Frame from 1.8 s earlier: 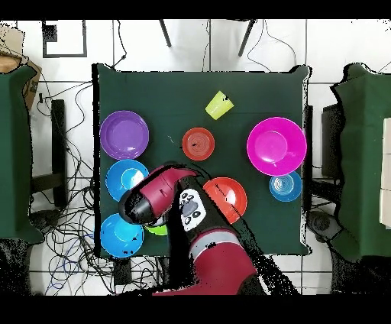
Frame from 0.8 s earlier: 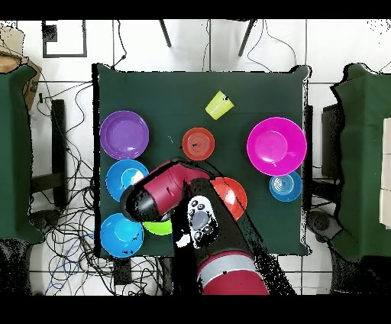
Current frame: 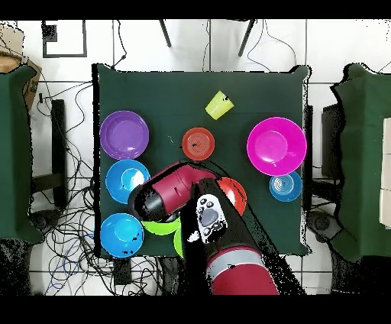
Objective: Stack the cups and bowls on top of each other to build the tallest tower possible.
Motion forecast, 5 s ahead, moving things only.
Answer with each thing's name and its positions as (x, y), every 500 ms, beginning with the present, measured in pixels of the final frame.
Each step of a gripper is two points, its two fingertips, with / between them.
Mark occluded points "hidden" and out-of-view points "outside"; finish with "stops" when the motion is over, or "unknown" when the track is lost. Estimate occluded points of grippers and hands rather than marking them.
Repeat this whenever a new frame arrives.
lime green bowl: (161, 213) (161, 213) (161, 212) (162, 211) (163, 209) (164, 210) (164, 211) (165, 211) (167, 210) (169, 208) (169, 207)
gripper: (178, 193)/(190, 193) (180, 196)/(191, 196) (180, 202)/(191, 202) (182, 207)/(193, 207) (182, 209)/(193, 209) (183, 209)/(193, 209) (186, 207)/(190, 207) (186, 207)/(190, 207) (187, 206)/(192, 206) (189, 202)/(199, 203) (190, 199)/(201, 200)

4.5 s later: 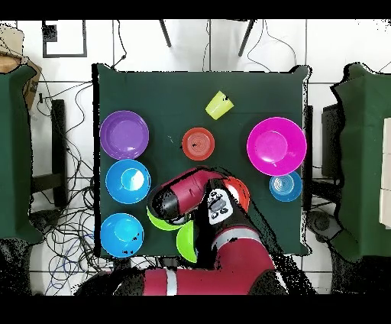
lime green bowl: (169, 208) (169, 207) (170, 207) (172, 205) (172, 205) (173, 201) (179, 186) (190, 175) (193, 173) (194, 169) (194, 162)
gripper: (189, 202)/(200, 202) (190, 199)/(201, 200) (189, 198)/(200, 199) (194, 198)/(194, 198) (193, 197)/(193, 197) (194, 196)/(194, 196) (199, 187)/(199, 187) (209, 180)/(209, 180) (213, 179)/(213, 179) (211, 177)/(211, 177) (214, 169)/(214, 169)

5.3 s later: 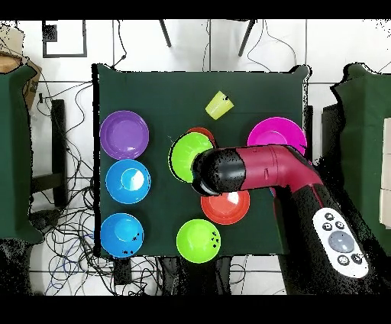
lime green bowl: (194, 157) (187, 154) (189, 152) (195, 151) (196, 151) (191, 147) (192, 145) (192, 143) stops
gripper: (213, 167)/(213, 167) (207, 162)/(207, 162) (211, 162)/(211, 162) (216, 161)/(216, 161) (217, 161)/(217, 161) (212, 156)/(212, 156) (213, 155)/(213, 155) (213, 153)/(213, 153) (212, 149)/(212, 149) (211, 147)/(211, 147) (212, 150)/(212, 150)

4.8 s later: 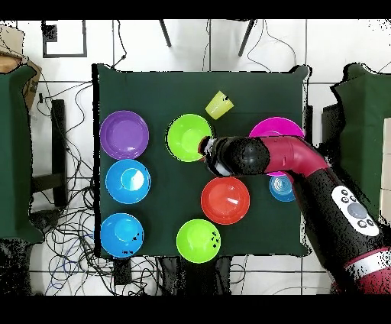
lime green bowl: (191, 138) (194, 142) (196, 145) stops
gripper: (210, 148)/(210, 148) (214, 152)/(214, 152) (216, 156)/(216, 156) (216, 156)/(216, 156) (216, 157)/(216, 157) (216, 157)/(216, 157) (214, 156)/(217, 158) (210, 157)/(221, 161) (211, 157)/(222, 161) (215, 150)/(226, 154) (223, 144)/(234, 148)

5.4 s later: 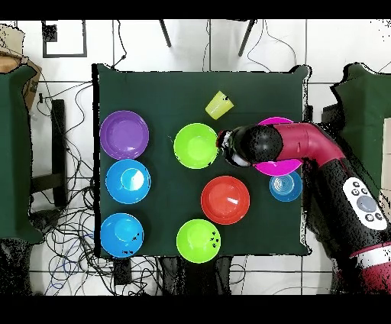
lime green bowl: (196, 146) (196, 146) (196, 146) (197, 145) (199, 145) (205, 147) (205, 147) (201, 146) stops
gripper: (225, 140)/(236, 145) (220, 140)/(231, 144) (221, 139)/(232, 143) (219, 145)/(230, 148) (218, 153)/(229, 156) (218, 155)/(228, 158) (220, 153)/(232, 155) (225, 145)/(237, 148) (218, 140)/(232, 143) (223, 140)/(235, 143) (224, 146)/(235, 150)

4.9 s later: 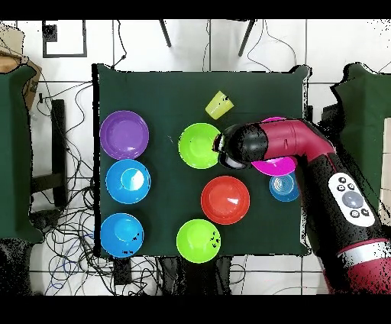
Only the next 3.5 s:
gripper: (225, 146)/(236, 150) (221, 145)/(232, 149) (225, 140)/(236, 144) (228, 136)/(239, 140) (233, 132)/(245, 136) stops

